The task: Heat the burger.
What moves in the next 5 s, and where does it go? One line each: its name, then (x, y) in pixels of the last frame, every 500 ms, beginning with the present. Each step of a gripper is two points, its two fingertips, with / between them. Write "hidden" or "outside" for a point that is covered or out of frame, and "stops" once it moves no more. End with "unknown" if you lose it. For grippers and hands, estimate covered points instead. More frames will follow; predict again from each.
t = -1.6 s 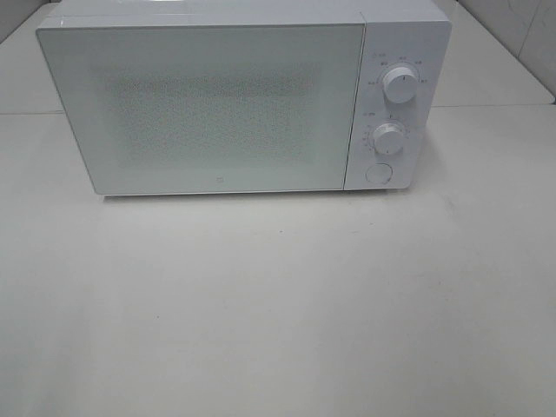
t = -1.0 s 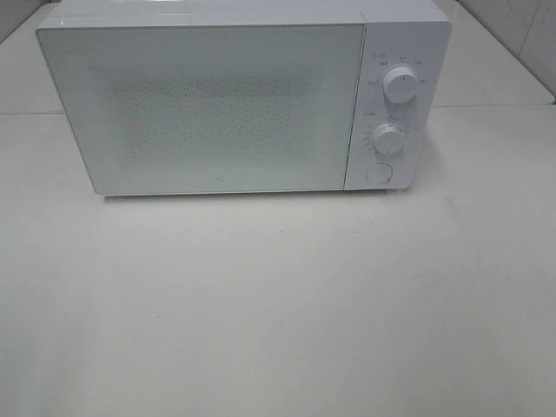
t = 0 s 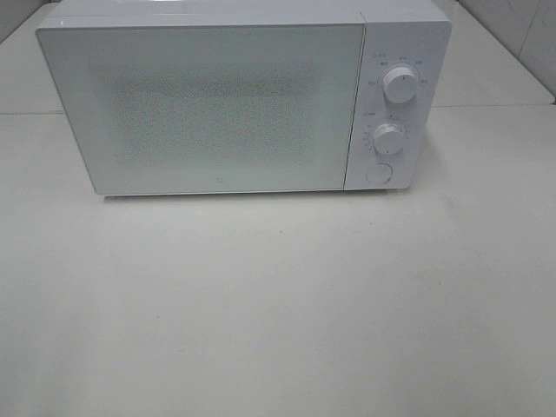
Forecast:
black robot gripper: outside outside outside outside (526, 137)/(523, 158) (488, 167)/(489, 173) (448, 170)/(449, 176) (408, 173)/(408, 179) (376, 175)/(376, 181) (376, 172)/(376, 178) (377, 169)/(377, 175)

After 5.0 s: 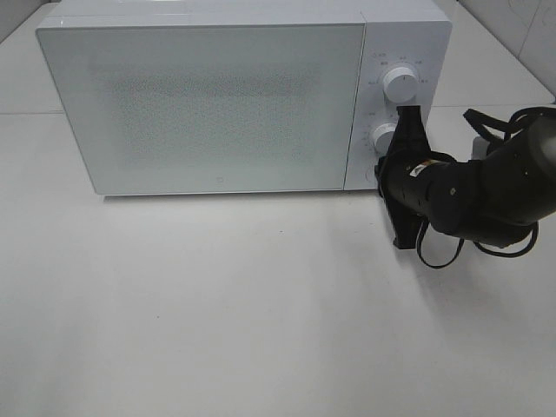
white microwave door: (208, 110) (208, 110) (208, 110) (208, 110) (201, 119) (171, 154) (141, 188) (131, 197) stops
black robot gripper: (377, 169)/(377, 175) (376, 169)/(376, 175) (376, 169)/(376, 175) (377, 168)/(377, 174) (376, 168)/(376, 174) (374, 168)/(374, 174) (373, 168)/(373, 174) (370, 168)/(370, 175) (356, 158)/(357, 163) (350, 159)/(352, 165) (364, 181)/(365, 188)

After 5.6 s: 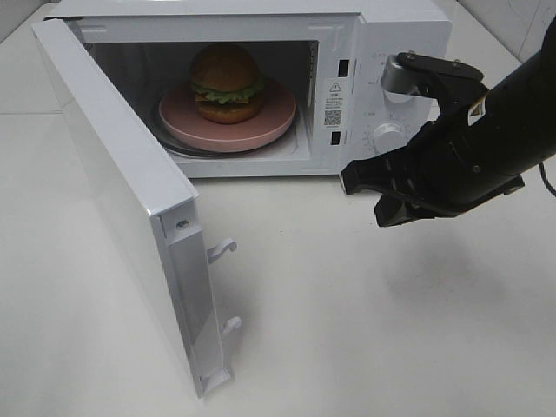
black robot gripper: (376, 212)/(380, 225) (377, 208)/(379, 222) (377, 204)/(378, 219) (387, 189)/(392, 252) (363, 169)/(371, 224) (308, 143)/(317, 194) (275, 132)/(281, 181) (258, 139)/(265, 188) (255, 129)/(262, 174) (260, 119)/(267, 163) (257, 107)/(263, 149)

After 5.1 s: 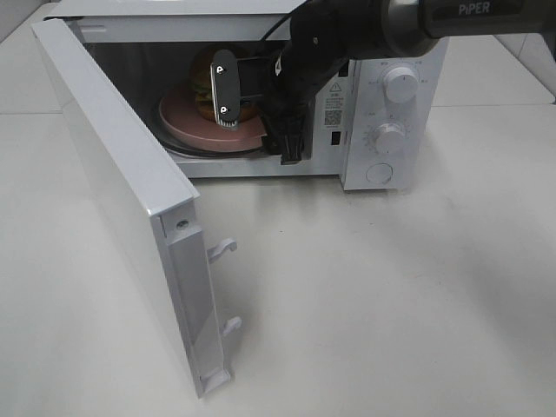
pink plate: (227, 114) (227, 114) (227, 114) (227, 115) (237, 115) (238, 118) (236, 129) (233, 142) (252, 160) (292, 171) (344, 188)
burger: (227, 84) (227, 84) (227, 84) (227, 85) (237, 86) (238, 89) (235, 97) (232, 107) (249, 123) (290, 132) (342, 144)
black robot gripper: (256, 104)/(262, 146) (252, 119)/(258, 163) (248, 134)/(254, 181) (245, 144)/(249, 167) (247, 142)/(249, 154) (247, 144)/(249, 155) (258, 155)/(260, 165) (273, 167)/(275, 177) (298, 184)/(301, 195) (346, 195)/(348, 206) (402, 221)/(407, 233)

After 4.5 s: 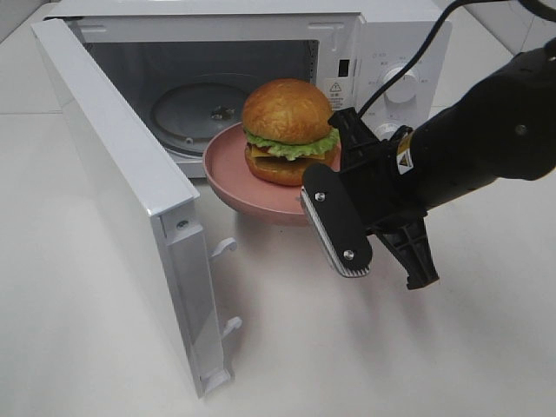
pink plate: (292, 171) (344, 188) (415, 221) (488, 226) (519, 216) (550, 206) hidden hidden hidden (554, 291) (554, 291)
burger: (290, 132) (342, 144) (410, 173) (478, 175) hidden hidden hidden hidden hidden hidden hidden
black robot gripper: (346, 195)/(348, 206) (402, 221)/(407, 233) (460, 283)/(470, 302) (523, 295)/(531, 319) outside outside (554, 304)/(554, 317) (554, 304)/(554, 317) (554, 304)/(550, 316) (552, 304)/(542, 314) (537, 288)/(514, 312)

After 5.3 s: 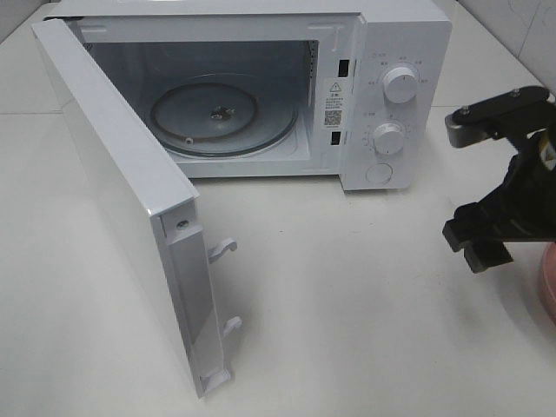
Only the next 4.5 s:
black robot gripper: (506, 257)/(476, 270) (552, 254)/(532, 259) outside outside outside outside outside outside outside outside

